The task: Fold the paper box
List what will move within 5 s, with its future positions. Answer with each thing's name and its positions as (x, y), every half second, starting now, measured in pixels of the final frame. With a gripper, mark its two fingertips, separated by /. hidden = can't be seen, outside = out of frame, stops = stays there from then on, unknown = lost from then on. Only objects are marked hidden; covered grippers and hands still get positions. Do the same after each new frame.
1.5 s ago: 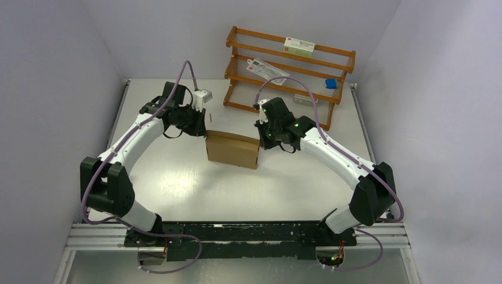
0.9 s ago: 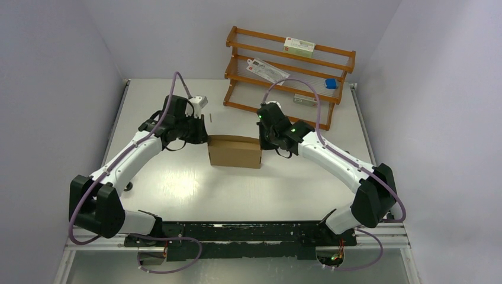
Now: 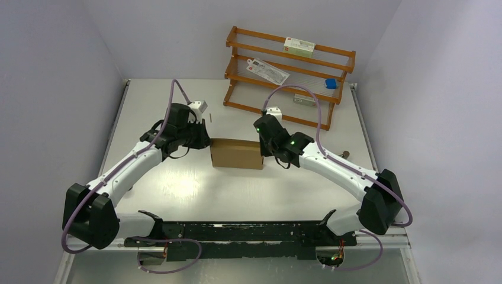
robot's left gripper: (212, 143)/(212, 143) (212, 146)/(212, 146) (213, 146)/(213, 146) (214, 146)/(214, 146) (215, 146)/(215, 146) (214, 146)/(218, 146) (202, 148)/(218, 147) (204, 143)/(215, 135) (209, 146)/(215, 140) (211, 145)/(214, 142) (208, 154)/(215, 149)
robot's right gripper: (264, 147)/(264, 147) (264, 150)/(265, 150) (259, 150)/(268, 149) (268, 138)/(281, 144) (266, 143)/(274, 150) (266, 146)/(269, 150) stops

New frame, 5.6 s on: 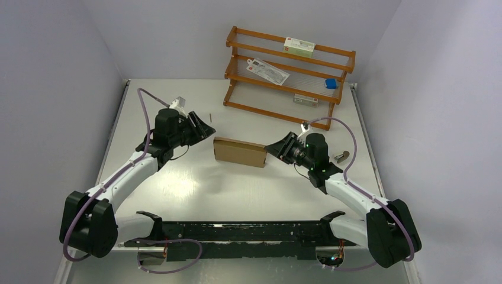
robot's left gripper: (207, 134)/(215, 130) (214, 138)/(218, 136) (214, 136)/(216, 135) (212, 138)/(214, 138) (214, 139)/(215, 139) (214, 138)/(216, 137) (212, 137)/(220, 134) (209, 148)/(219, 145) (202, 142)/(219, 135) (202, 152)/(217, 143) (211, 157)/(221, 149)

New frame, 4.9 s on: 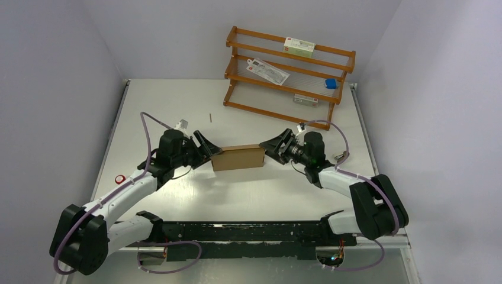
robot's left gripper: (211, 158)/(221, 150) (211, 154)/(220, 148) (207, 154)/(215, 147) (208, 152)/(215, 143) (203, 150)/(209, 141) (204, 148)/(208, 142) (203, 150)/(206, 146) (203, 150)/(206, 146) (202, 146)/(205, 144) stops
robot's right gripper: (260, 144)/(265, 152) (261, 144)/(264, 149) (259, 147)/(262, 151) (256, 148)/(259, 153) (256, 149)/(259, 153) (256, 149)/(259, 153) (256, 148)/(259, 152) (257, 148)/(259, 151) (257, 146)/(259, 149) (259, 142)/(263, 147) (249, 149)/(254, 154)

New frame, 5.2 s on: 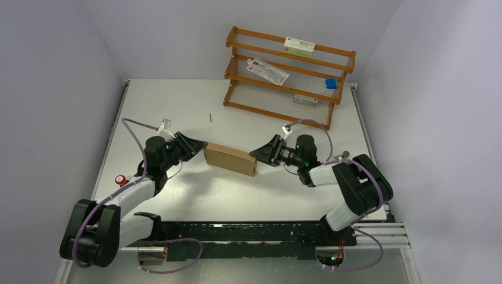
brown cardboard box: (231, 159) (231, 159) (231, 157) (234, 158) (241, 165) (242, 165) (243, 165) (243, 166) (242, 165) stops
robot's left gripper: (204, 146)/(206, 144) (205, 145)/(207, 144) (204, 145)/(206, 143) (208, 144)/(210, 142) (217, 147)/(218, 145) (208, 152)/(214, 148) (214, 149)/(218, 146) (215, 152)/(220, 148) (216, 151)/(217, 149) (216, 148)/(218, 146) (201, 135)/(211, 129)
robot's right gripper: (251, 154)/(254, 157) (252, 155)/(254, 156) (251, 150)/(256, 150) (250, 145)/(256, 144) (253, 134)/(262, 133) (243, 142)/(252, 138) (237, 155)/(244, 150) (238, 157)/(243, 153) (237, 157)/(242, 152) (237, 154)/(242, 150) (236, 150)/(245, 143)

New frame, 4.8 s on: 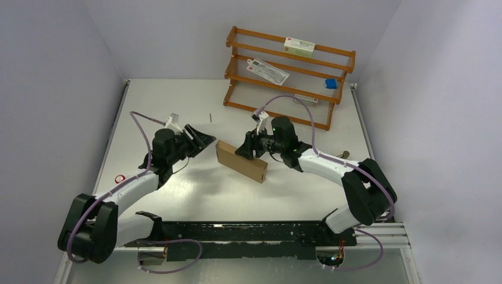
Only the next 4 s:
brown cardboard box: (242, 162) (242, 162) (237, 159) (233, 156) (232, 155) (236, 157) (241, 157) (246, 151) (246, 151)
robot's left gripper: (208, 143)/(214, 137) (193, 125)/(204, 119) (189, 132)/(201, 125) (186, 136)/(198, 130) (147, 134)/(170, 128) (129, 136)/(155, 129) (135, 134)/(162, 128) (155, 130)/(180, 132) (139, 136)/(166, 139)
robot's right gripper: (236, 151)/(243, 146) (237, 150)/(246, 143) (235, 161)/(244, 152) (231, 158)/(235, 151) (230, 158)/(230, 151) (232, 162)/(232, 152) (244, 170)/(246, 153) (259, 143)/(280, 131) (303, 126)/(329, 130)

